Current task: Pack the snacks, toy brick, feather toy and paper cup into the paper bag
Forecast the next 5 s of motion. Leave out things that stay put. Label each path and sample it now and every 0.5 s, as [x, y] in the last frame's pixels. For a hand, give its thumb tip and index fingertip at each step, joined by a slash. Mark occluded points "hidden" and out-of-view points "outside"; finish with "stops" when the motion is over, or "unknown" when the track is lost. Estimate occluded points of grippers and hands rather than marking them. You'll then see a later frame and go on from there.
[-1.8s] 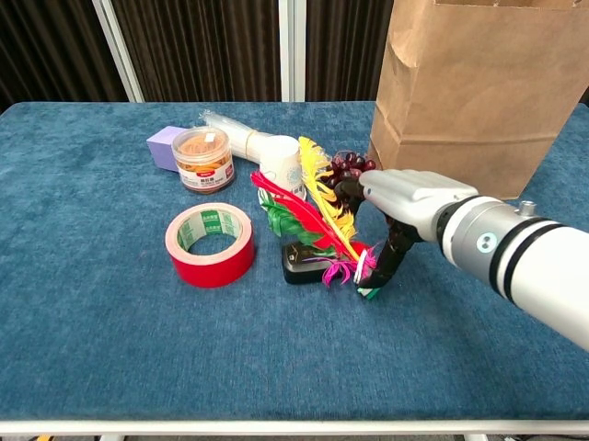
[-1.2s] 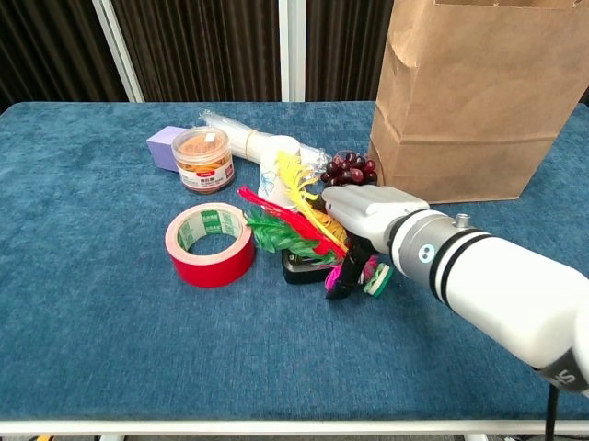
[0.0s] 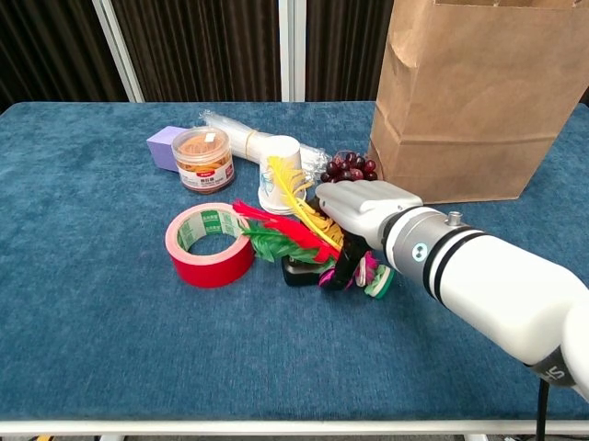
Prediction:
colorful feather shuttlecock: [310, 236] [307, 240] [311, 237] [320, 230] [327, 225] [329, 205] [303, 113] [282, 42] hidden hidden hidden
small black box: [311, 264] [310, 267] [313, 264] [316, 257] [316, 250] [308, 226] [277, 141] [248, 68] hidden hidden hidden
five-fingered robot hand: [326, 287]/[307, 215] [327, 295]/[311, 224] [330, 288]/[312, 225] [334, 281]/[313, 222] [332, 274]/[313, 215] [324, 250]/[309, 189] [291, 166]/[284, 101] [263, 93]/[260, 28] outside outside outside

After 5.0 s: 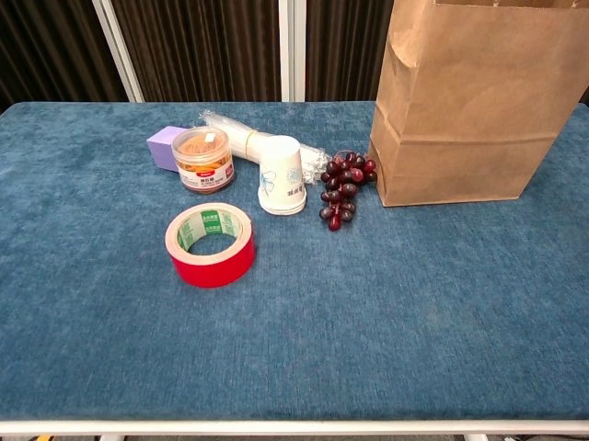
colorful feather shuttlecock: hidden hidden [532, 1] [530, 2] [502, 14] [488, 32] [488, 32] [488, 32] hidden [488, 32] [488, 32]
five-fingered robot hand: outside outside outside outside [504, 5]/[479, 0] outside outside outside [299, 128]/[265, 68] [296, 168]/[261, 111] [292, 185]/[261, 130]

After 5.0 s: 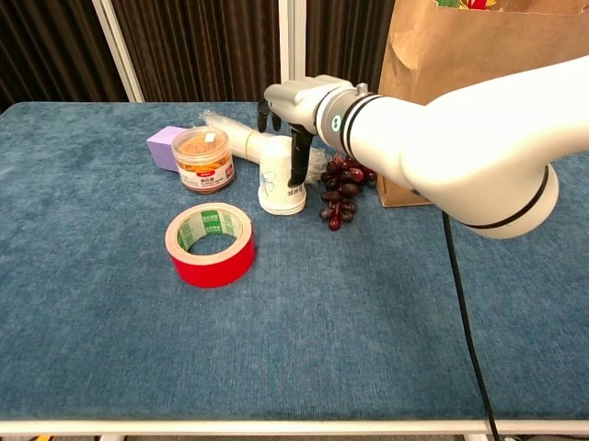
white paper cup: [282, 176] [282, 176] [279, 172] [265, 146] hidden hidden hidden hidden hidden hidden hidden
five-fingered robot hand: [292, 185]/[261, 130] [288, 193]/[259, 141] [284, 182]/[262, 137] [270, 159]/[247, 107] outside outside outside outside outside outside outside

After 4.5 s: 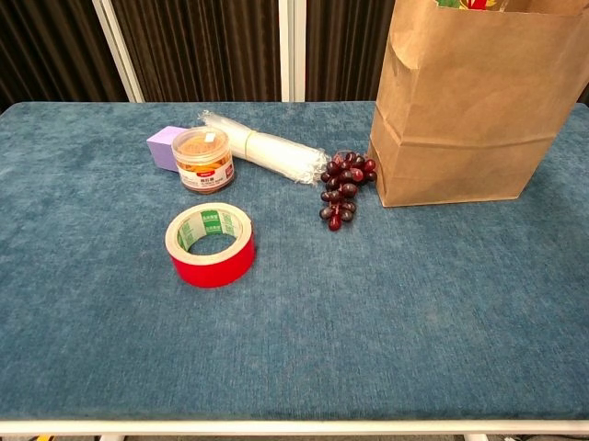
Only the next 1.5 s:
robot's right hand: outside outside [578, 88] outside

